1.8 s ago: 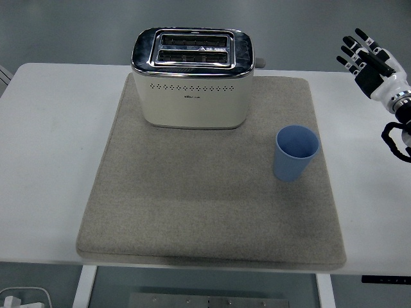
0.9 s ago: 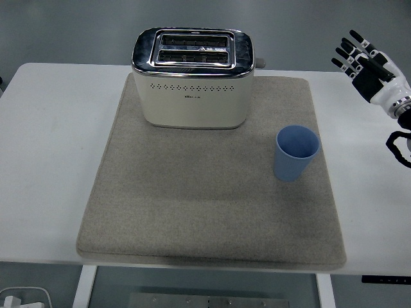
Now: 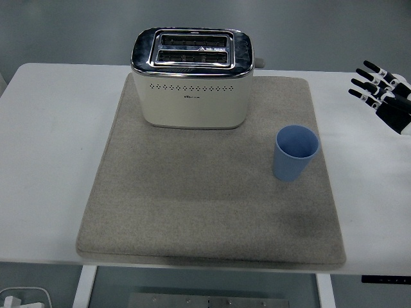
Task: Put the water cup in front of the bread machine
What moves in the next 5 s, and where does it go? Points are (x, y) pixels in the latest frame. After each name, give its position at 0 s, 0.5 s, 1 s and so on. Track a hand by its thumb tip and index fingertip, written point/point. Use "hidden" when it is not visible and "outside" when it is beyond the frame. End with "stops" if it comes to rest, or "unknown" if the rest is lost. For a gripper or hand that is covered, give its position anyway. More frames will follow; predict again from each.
black and white robot hand: (385, 99)/(365, 62) (392, 111)/(373, 72) (390, 115)/(385, 84) (395, 112)/(399, 86) (399, 109)/(403, 83) (401, 108)/(405, 81) (410, 113)/(410, 81) (399, 126)/(397, 91) (356, 133)/(349, 95) (326, 141)/(317, 102) (310, 149)/(300, 110)

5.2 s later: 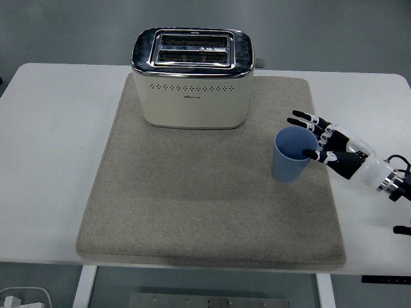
blue plastic cup: (294, 153) (291, 154) (291, 154) (291, 154) (291, 154) (291, 154) (291, 154) (289, 155) (286, 157) (281, 159) (278, 160)
black and white robot hand: (304, 152)/(294, 112) (298, 152)/(289, 113) (305, 143)/(297, 103) (314, 146)/(307, 107) (326, 149)/(320, 110) (323, 156)/(318, 117) (310, 164)/(304, 124) (299, 168)/(292, 127) (289, 167)/(281, 126) (281, 168)/(272, 125) (277, 171)/(267, 127)

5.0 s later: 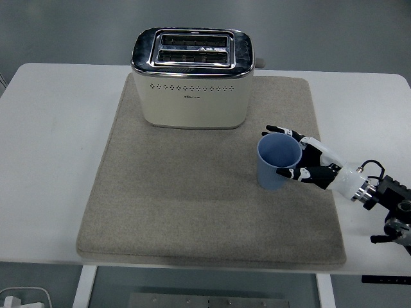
blue plastic cup: (278, 160) (276, 162) (274, 156) (248, 151) (208, 153) (185, 150) (184, 142) (187, 141) (191, 143) (191, 143) (192, 146)
black and white robot hand: (277, 171)/(267, 127) (275, 172)/(264, 129) (272, 165)/(260, 122) (248, 160)/(232, 118) (208, 163)/(189, 120) (184, 160)/(166, 117) (178, 151)/(169, 109) (178, 149)/(173, 109) (183, 149)/(179, 110) (183, 152)/(179, 112) (184, 154)/(180, 115)

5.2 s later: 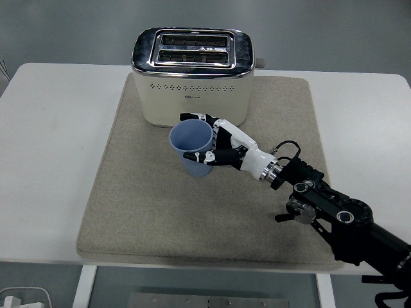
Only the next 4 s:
black and white robot hand: (184, 155)/(180, 116) (186, 152)/(185, 109) (186, 150)/(186, 107) (200, 151)/(197, 109) (214, 150)/(209, 109) (244, 142)/(238, 103) (291, 115)/(291, 83) (310, 89)/(295, 57) (301, 70)/(289, 46)

